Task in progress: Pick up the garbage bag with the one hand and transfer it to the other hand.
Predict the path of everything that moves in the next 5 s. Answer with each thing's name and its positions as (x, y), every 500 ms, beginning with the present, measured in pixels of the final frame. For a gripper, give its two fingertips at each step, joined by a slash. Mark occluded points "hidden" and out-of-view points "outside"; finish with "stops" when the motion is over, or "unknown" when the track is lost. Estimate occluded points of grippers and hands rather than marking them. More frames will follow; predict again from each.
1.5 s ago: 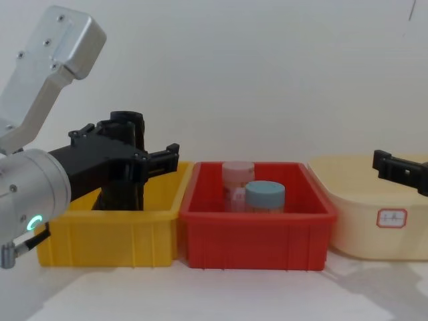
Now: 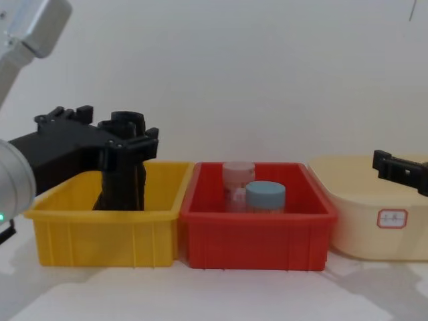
black garbage bag roll: (118, 183) (118, 183) (118, 183) (118, 183) (118, 183) (118, 183) (118, 183) (122, 174) (144, 133) (195, 78) (269, 54)
robot's left gripper: (97, 111)/(158, 134) (60, 109)/(125, 129) (49, 122)/(111, 139) (56, 132)/(115, 144) (72, 132)/(126, 143) (88, 137)/(139, 148) (93, 143)/(137, 152) (111, 145)/(137, 150) (132, 109)/(153, 114) (194, 22)/(214, 27) outside/(294, 1)

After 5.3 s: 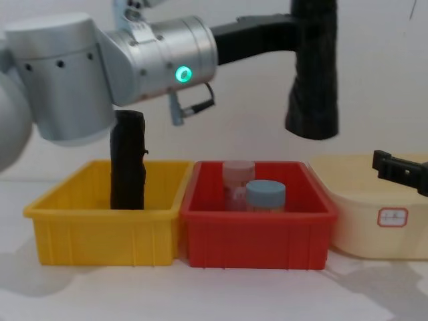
black garbage bag roll: (314, 64) (344, 83) (361, 95) (365, 98) (366, 100) (366, 100) (366, 100) (367, 99) (368, 98) (368, 98) (363, 99)
robot's left gripper: (314, 16)/(335, 18) (349, 44)/(371, 45) (361, 51)/(383, 52) (364, 53)/(386, 54) stops
robot's right gripper: (374, 153)/outside (374, 153)/outside (374, 153)/outside (356, 150)/(417, 137) (341, 153)/(401, 140) (331, 151)/(391, 137) (325, 155)/(383, 142) (335, 154)/(391, 145) (350, 143)/(383, 140) (339, 136)/(373, 133) (332, 135)/(366, 132)

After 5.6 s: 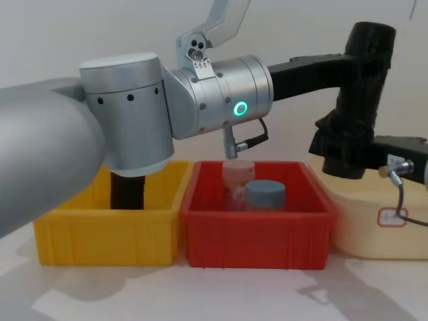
black garbage bag roll: (358, 100) (361, 105) (381, 105) (419, 103) (427, 174) (425, 181) (427, 184) stops
robot's left gripper: (364, 54)/(390, 55) (353, 54)/(404, 55) (350, 54)/(407, 55) (350, 54)/(407, 55) (350, 54)/(407, 55) (350, 54)/(407, 55) (344, 51)/(401, 54) (290, 40)/(346, 46) (203, 51)/(257, 58) (140, 74)/(195, 79) (122, 80)/(178, 85)
robot's right gripper: (324, 137)/(357, 135) (325, 136)/(357, 134) (347, 128)/(379, 128) (387, 122)/(419, 126) outside outside outside (409, 135)/outside (357, 152)/(416, 149) (302, 146)/(360, 138) (271, 144)/(327, 135)

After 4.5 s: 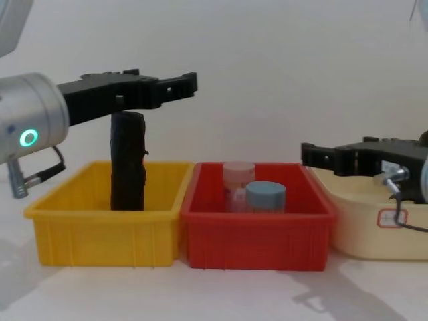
toothpick jar with blue lid: (265, 215) (265, 215) (265, 215) (265, 215) (265, 215) (265, 215) (266, 214) (270, 206) (275, 182) (304, 118) (351, 116)
robot's left gripper: (140, 74)/(195, 79) (122, 80)/(178, 85) (117, 82)/(172, 87) stops
robot's right gripper: (302, 146)/(360, 138) (271, 144)/(327, 135) (243, 158)/(298, 147) (235, 169)/(289, 157) (233, 181)/(285, 168) (233, 187)/(285, 175) (237, 193)/(284, 182) (246, 192)/(280, 184) (253, 155)/(287, 151) (285, 89)/(320, 93) (336, 89)/(370, 92)

